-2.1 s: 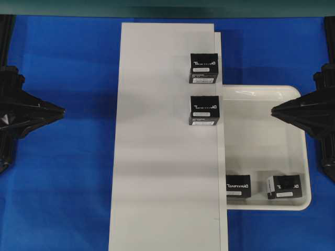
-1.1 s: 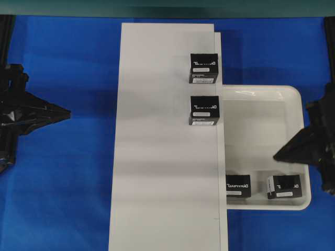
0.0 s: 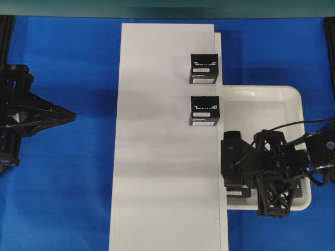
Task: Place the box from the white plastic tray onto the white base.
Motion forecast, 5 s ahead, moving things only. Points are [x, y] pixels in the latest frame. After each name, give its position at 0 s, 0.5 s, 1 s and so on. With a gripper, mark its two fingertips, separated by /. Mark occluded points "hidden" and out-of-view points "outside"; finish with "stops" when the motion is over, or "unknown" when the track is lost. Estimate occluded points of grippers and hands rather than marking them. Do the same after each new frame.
black Dynamixel box: [237, 187] [237, 187] [237, 187] [237, 187] [237, 187] [241, 183] [251, 174] [261, 165] [262, 158] [243, 156] [222, 155]
robot's right gripper: [248, 186]/[247, 183] [246, 208]/[243, 169] [242, 208]/[239, 171] [236, 206]/[233, 169] [234, 206]/[232, 171] [236, 198]/[235, 177] [245, 192]/[244, 170] [263, 176]/[263, 153] [265, 170]/[265, 146] [244, 169]/[245, 144] [219, 171]/[219, 147]

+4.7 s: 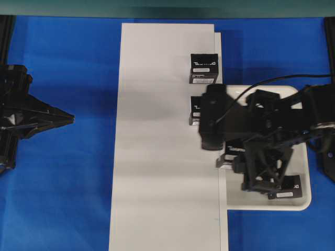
black Dynamixel box: [234, 155] [215, 155] [211, 155] [206, 154] stops
robot's right gripper: [233, 169]/[233, 144] [213, 171]/[212, 147] [203, 172]/[203, 150] [203, 169]/[202, 147] [204, 170]/[203, 148] [204, 170]/[203, 148] [205, 176]/[204, 142] [202, 177]/[200, 141] [203, 172]/[201, 131] [231, 164]/[227, 122] [268, 161]/[262, 118]

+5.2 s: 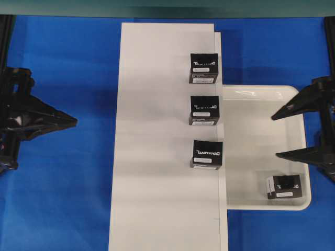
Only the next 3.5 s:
robot's left gripper: [74, 126]/[74, 126] [71, 126]/[71, 126] [56, 121]/[56, 121] [55, 120]/[55, 120] [54, 121]/[54, 121] [51, 122]/[51, 122] [42, 119]/[42, 119] [42, 122]/[42, 122]
robot's right gripper: [280, 159]/[274, 116] [304, 156]/[296, 112] [316, 154]/[307, 109] [315, 154]/[306, 110] [316, 152]/[307, 107] [321, 149]/[313, 104] [316, 151]/[308, 107] [320, 150]/[312, 105]

